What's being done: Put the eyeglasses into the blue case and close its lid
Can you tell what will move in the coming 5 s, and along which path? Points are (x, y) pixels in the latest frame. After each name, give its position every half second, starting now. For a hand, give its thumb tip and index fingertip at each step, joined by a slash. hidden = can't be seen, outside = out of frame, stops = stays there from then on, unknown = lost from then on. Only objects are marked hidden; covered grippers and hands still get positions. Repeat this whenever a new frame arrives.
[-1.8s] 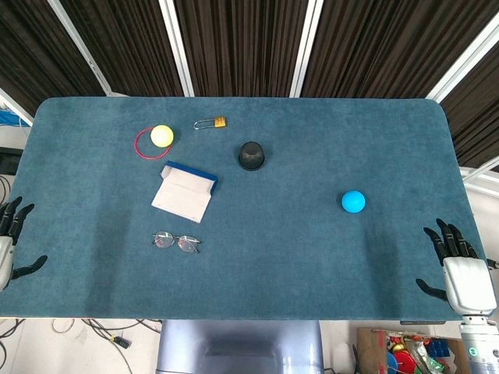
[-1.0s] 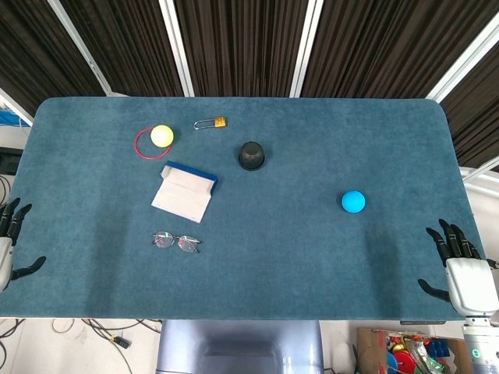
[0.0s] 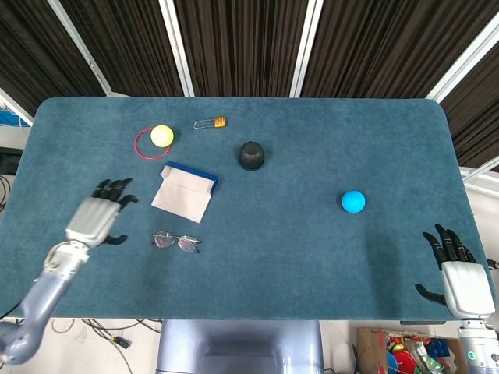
wire-frame eyeglasses: (176, 242) (176, 242) (176, 242) (176, 242) (176, 242) (177, 242) (177, 239) (175, 225) (178, 200) (182, 190) (182, 188)
left robot hand: (126, 237)/(137, 201) (152, 241)/(161, 216) (173, 244)/(180, 229) (175, 244)/(179, 233) (176, 243)/(179, 235) (177, 243)/(180, 236) (176, 240)/(179, 235) (174, 228)/(178, 222) (176, 205)/(181, 199) (180, 194)/(185, 188) (180, 191)/(185, 186)
right robot hand: (416, 284)/(423, 233) (417, 284)/(425, 232) (418, 284)/(426, 231) (418, 283)/(427, 231) (418, 282)/(428, 230) (419, 282)/(429, 230) stops

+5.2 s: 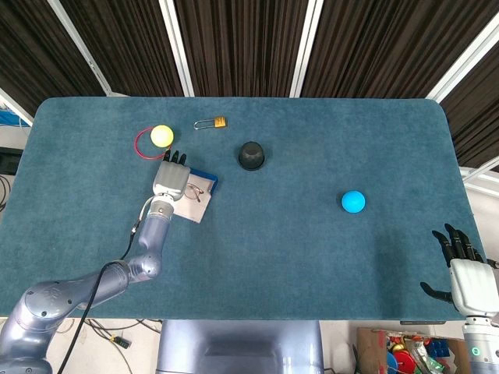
wire-frame eyeglasses: (182, 188) (182, 188) (189, 186) (189, 186) (189, 186) (189, 186) (189, 186) (189, 186) (190, 186) (192, 184) (194, 181)
left robot hand: (180, 191)/(185, 185) (181, 190)/(186, 185) (186, 189)/(191, 183) (189, 190)/(195, 178) (184, 197)/(193, 166) (171, 206)/(181, 172) (173, 216)/(185, 185) (178, 215)/(189, 185) (180, 214)/(191, 183) (184, 211)/(193, 180) (188, 208)/(197, 177)

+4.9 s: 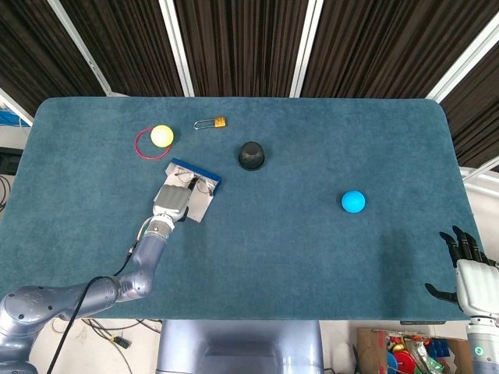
wire-frame eyeglasses: (194, 182) (196, 181) (196, 181) (196, 181) (196, 181) (196, 181) (198, 178) (199, 176) (203, 169) stops
blue glasses case: (188, 189) (189, 189) (189, 189) (189, 189) (189, 189) (189, 189) (191, 187) (193, 185) (198, 175) (200, 168) (200, 168)
left robot hand: (188, 209)/(196, 178) (190, 206)/(199, 176) (188, 208)/(196, 178) (175, 217)/(186, 182) (166, 220)/(181, 184) (174, 217)/(188, 187) (178, 212)/(191, 189) (181, 210)/(193, 189) (190, 198)/(201, 178) (196, 187)/(207, 171) (193, 185)/(201, 171)

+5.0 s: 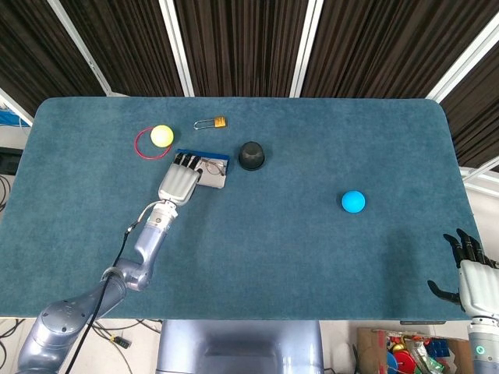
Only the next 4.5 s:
wire-frame eyeglasses: (205, 166) (204, 166) (200, 175) (193, 186) (192, 185) hidden hidden hidden hidden hidden
blue glasses case: (200, 168) (200, 168) (197, 177) (193, 185) (193, 186) (193, 184) (193, 184) (194, 179) stops
left robot hand: (193, 185)/(201, 171) (190, 184)/(198, 171) (182, 192)/(188, 178) (175, 193)/(179, 181) (182, 186)/(188, 169) (187, 179)/(193, 162) (191, 175)/(197, 159) (193, 172)/(200, 148) (186, 175)/(195, 135) (157, 199)/(166, 153)

